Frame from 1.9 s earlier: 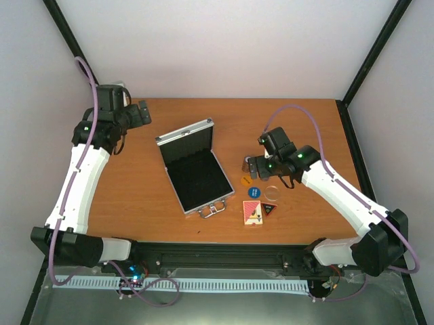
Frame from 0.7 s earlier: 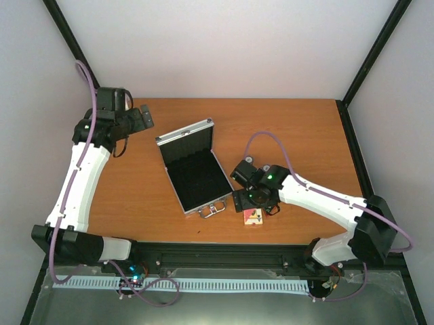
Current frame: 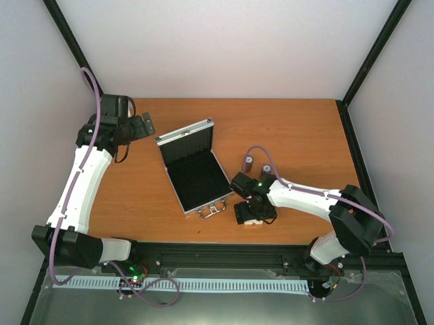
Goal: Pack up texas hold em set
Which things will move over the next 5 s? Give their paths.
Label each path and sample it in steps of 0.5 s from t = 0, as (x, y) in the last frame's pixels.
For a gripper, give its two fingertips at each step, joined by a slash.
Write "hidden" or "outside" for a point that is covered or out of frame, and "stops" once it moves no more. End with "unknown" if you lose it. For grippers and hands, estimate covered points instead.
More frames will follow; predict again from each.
red playing card box: (252, 213) (252, 213) (252, 213) (252, 213) (240, 194) (222, 177) (205, 164) (197, 162) (194, 168) (192, 171) (191, 170)
robot's left gripper: (124, 132)/(151, 123) (124, 132)/(151, 124) (124, 135)/(151, 126) (125, 136)/(151, 127) (124, 135)/(151, 127) (125, 136)/(152, 128) (124, 135)/(152, 128) (118, 132)/(146, 125) (112, 127)/(142, 120) stops
robot's right gripper: (240, 219)/(263, 216) (240, 216)/(262, 213) (242, 214)/(261, 211) (243, 216)/(259, 212) (234, 200)/(252, 197) (213, 179)/(230, 180) (198, 159)/(213, 168) (187, 155)/(200, 166) (187, 163)/(198, 174) (185, 165)/(195, 178) (183, 164)/(192, 177)

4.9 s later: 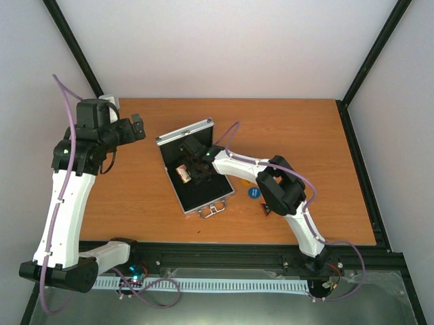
robot's right gripper: (183, 164)/(192, 177) (184, 163)/(193, 176) (187, 159)/(196, 172) (185, 158)/(194, 171) (183, 159)/(196, 177) (183, 157)/(199, 174) (193, 166)/(198, 169) (188, 158)/(189, 159) (186, 162)/(187, 162) stops

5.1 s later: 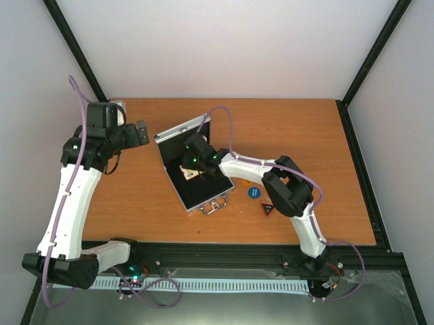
robot's left gripper: (117, 135)/(146, 129) (117, 136)/(146, 131) (118, 138)/(147, 133) (118, 138)/(147, 133) (119, 139)/(148, 134) (120, 139)/(148, 134) (120, 140)/(148, 135) (120, 140)/(148, 135) (122, 139)/(150, 134) (123, 139)/(151, 134) (133, 140)/(159, 136)
robot's right gripper: (185, 160)/(186, 160) (182, 163)/(182, 163) (193, 162)/(194, 162) (197, 152)/(198, 153) (194, 152)/(195, 152) (199, 159)/(200, 159) (201, 161)/(206, 162) (198, 159)/(203, 159) (187, 142)/(193, 142) (191, 152)/(197, 152) (193, 154)/(200, 154)

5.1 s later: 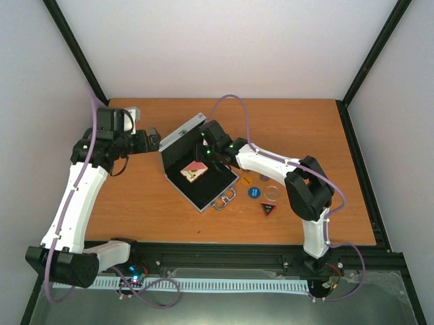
robot's left gripper: (135, 140)/(161, 137) (142, 148)/(166, 145) (139, 145)/(164, 142) (139, 145)/(164, 142) (139, 145)/(164, 142) (138, 145)/(164, 142) (138, 144)/(164, 141) (140, 141)/(165, 138) (136, 134)/(161, 130) stops
robot's right gripper: (192, 153)/(199, 153) (190, 149)/(197, 149) (192, 152)/(199, 152) (190, 170)/(196, 170) (185, 173)/(191, 173) (188, 163)/(204, 163) (216, 174)/(242, 174) (235, 190)/(261, 191) (257, 201)/(282, 208) (258, 198)/(282, 207) (262, 190)/(284, 200)

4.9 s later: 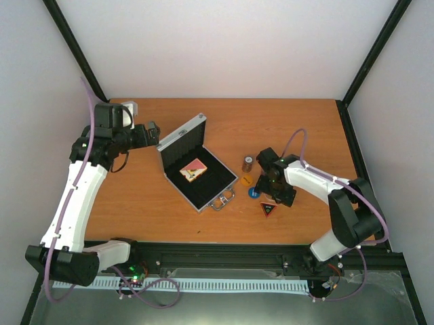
purple poker chip stack: hidden hidden hidden (265, 173) (265, 173) (265, 173) (266, 175) (240, 164) (219, 154) (209, 145) (203, 151)
robot's right gripper: (262, 192)/(284, 202) (262, 180)/(282, 190) (256, 169)/(273, 175) (259, 167)/(274, 172) (260, 169)/(272, 173) (261, 170)/(271, 173) (262, 172)/(272, 175) (240, 162)/(250, 165) (215, 151)/(224, 153) (205, 141)/(213, 144) (199, 147)/(208, 150)

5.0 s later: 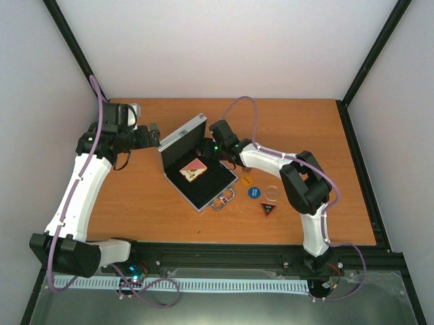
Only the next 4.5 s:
robot's right gripper: (200, 148)/(208, 150) (199, 152)/(207, 154) (198, 157)/(212, 161) (194, 162)/(214, 166) (197, 166)/(218, 170) (192, 161)/(212, 166) (192, 160)/(212, 165) (210, 153)/(233, 157) (239, 163)/(262, 164) (243, 166)/(260, 166)

